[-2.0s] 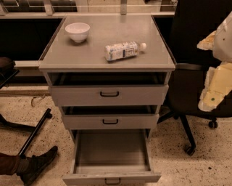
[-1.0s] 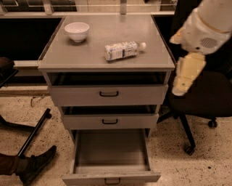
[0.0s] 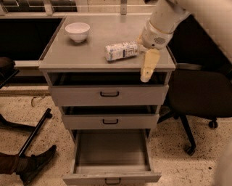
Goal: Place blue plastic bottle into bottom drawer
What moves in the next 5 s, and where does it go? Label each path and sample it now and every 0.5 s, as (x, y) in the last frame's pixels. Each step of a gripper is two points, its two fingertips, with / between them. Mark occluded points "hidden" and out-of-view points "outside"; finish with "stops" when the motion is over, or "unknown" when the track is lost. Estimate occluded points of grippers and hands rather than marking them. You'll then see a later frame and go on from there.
plastic bottle with blue and white label: (124, 50) (124, 50) (124, 50) (124, 50) (124, 50) (124, 50) (124, 49) (136, 41) (146, 25) (151, 15) (148, 20)
robot gripper with yellow fingers: (145, 80)/(137, 41) (131, 71)/(124, 37) (126, 59)/(118, 24) (125, 57)/(117, 23) (123, 60)/(116, 28) (120, 60)/(115, 36) (117, 56)/(115, 41) (128, 47)/(126, 33) (136, 30)/(136, 17) (141, 18)/(142, 5) (138, 24)/(141, 9)

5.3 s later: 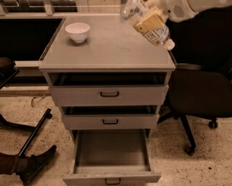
plastic bottle with blue and white label: (146, 24) (153, 56) (156, 77) (155, 79) (151, 95) (146, 111) (145, 116) (145, 127) (141, 134) (138, 137) (137, 139)
robot gripper with yellow fingers: (137, 29)/(141, 13) (143, 61)/(146, 45) (145, 84)/(147, 66) (144, 85)/(147, 67) (142, 100)/(144, 84) (138, 114)/(141, 101) (137, 120)/(139, 106) (137, 129)/(140, 117) (134, 136)/(137, 125) (132, 138)/(134, 128) (131, 141)/(133, 130)

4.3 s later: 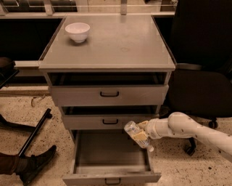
plastic bottle with blue and white label: (138, 136) (137, 138) (136, 143) (135, 145) (131, 146) (125, 148) (122, 151) (119, 153) (118, 154) stops
robot gripper with yellow fingers: (132, 137)/(134, 127) (131, 140)/(134, 130) (130, 146)/(132, 136) (129, 148)/(131, 137) (125, 149)/(126, 139) (121, 151)/(121, 141) (118, 154)/(118, 143) (115, 156)/(115, 145) (115, 158)/(114, 147) (115, 159)/(114, 148) (115, 160)/(114, 149)

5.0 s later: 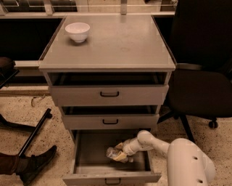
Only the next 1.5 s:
plastic bottle with blue and white label: (119, 155) (119, 154) (116, 155) (114, 158)
robot gripper with yellow fingers: (115, 160)/(114, 149) (115, 159)/(114, 147) (116, 162)/(116, 143) (117, 166)/(118, 139)

